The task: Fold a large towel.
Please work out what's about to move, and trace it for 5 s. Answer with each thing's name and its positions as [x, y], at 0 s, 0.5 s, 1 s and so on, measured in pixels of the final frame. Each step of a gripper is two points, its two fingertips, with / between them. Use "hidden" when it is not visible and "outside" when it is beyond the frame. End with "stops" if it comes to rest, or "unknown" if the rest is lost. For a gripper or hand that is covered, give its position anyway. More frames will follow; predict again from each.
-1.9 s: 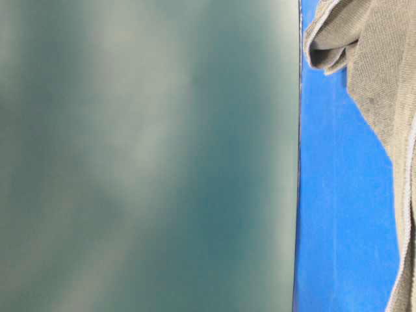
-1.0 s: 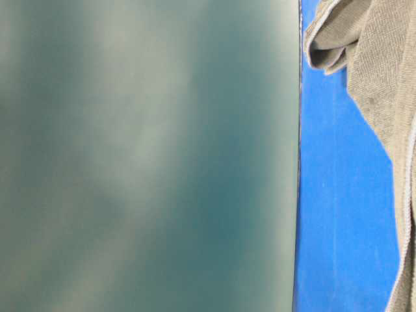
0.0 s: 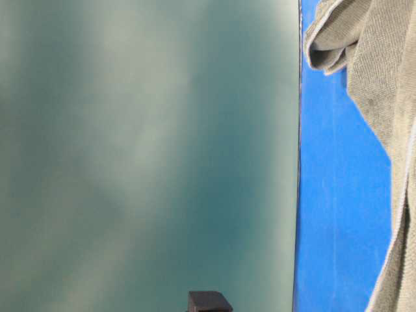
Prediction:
large beige towel: [387, 104] [385, 162] [322, 162] [258, 144] [182, 133] [150, 150] [197, 156] [213, 156] [267, 159] [307, 156] [366, 156]
left gripper: outside outside [140, 309]/[144, 311] outside outside outside outside outside [105, 278]/[103, 281] [194, 310]/[191, 311] outside

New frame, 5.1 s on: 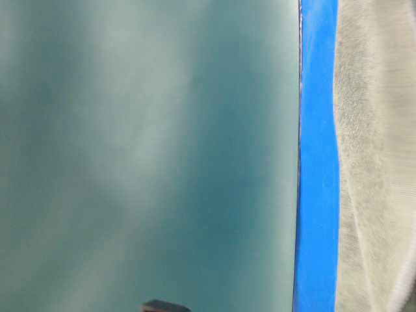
large beige towel: [377, 156] [379, 156] [380, 156] [382, 156] [383, 156] [379, 162] [313, 160] [250, 157] [223, 149] [211, 60] [233, 18]
left gripper: outside outside outside [278, 300]/[296, 307] outside outside outside outside outside [14, 202]/[12, 196] outside
right gripper: outside outside outside outside outside outside outside outside [99, 31]/[104, 28] outside [99, 45]/[103, 42]

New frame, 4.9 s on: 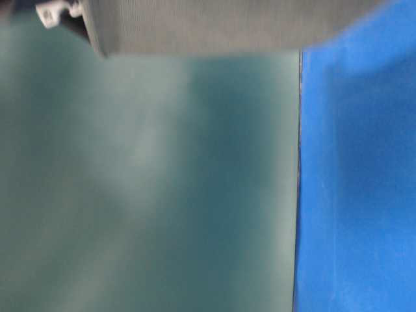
large beige towel: [221, 19] [273, 13] [305, 63] [338, 113] [361, 142] [367, 140] [367, 140] [367, 140] [367, 140] [356, 136] [332, 130]
left gripper: outside outside outside outside outside [253, 274]/[267, 280] [164, 242]/[175, 251] [247, 215]/[246, 233] [309, 205]/[308, 215] [286, 202]/[287, 208] [237, 203]/[238, 208]
right gripper: [99, 45]/[103, 42] outside outside outside [201, 139]/[205, 135] [159, 80]/[164, 76] [193, 51]/[198, 47] [280, 73]/[284, 69] [317, 88]/[320, 82] [294, 86]/[297, 80] [239, 81]/[242, 76]

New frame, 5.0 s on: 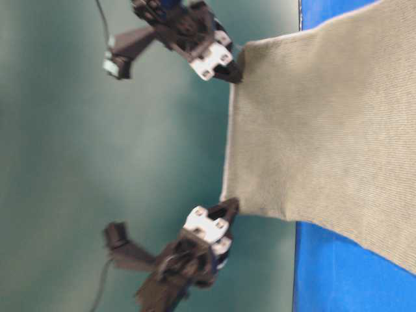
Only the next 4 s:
large beige towel: [332, 130] [336, 132] [388, 136] stops
left gripper: [237, 202]/[237, 207] [269, 248]/[273, 254] outside outside outside outside outside outside outside
right gripper: [239, 82]/[241, 77] [267, 25]/[270, 20] outside outside outside outside outside outside outside

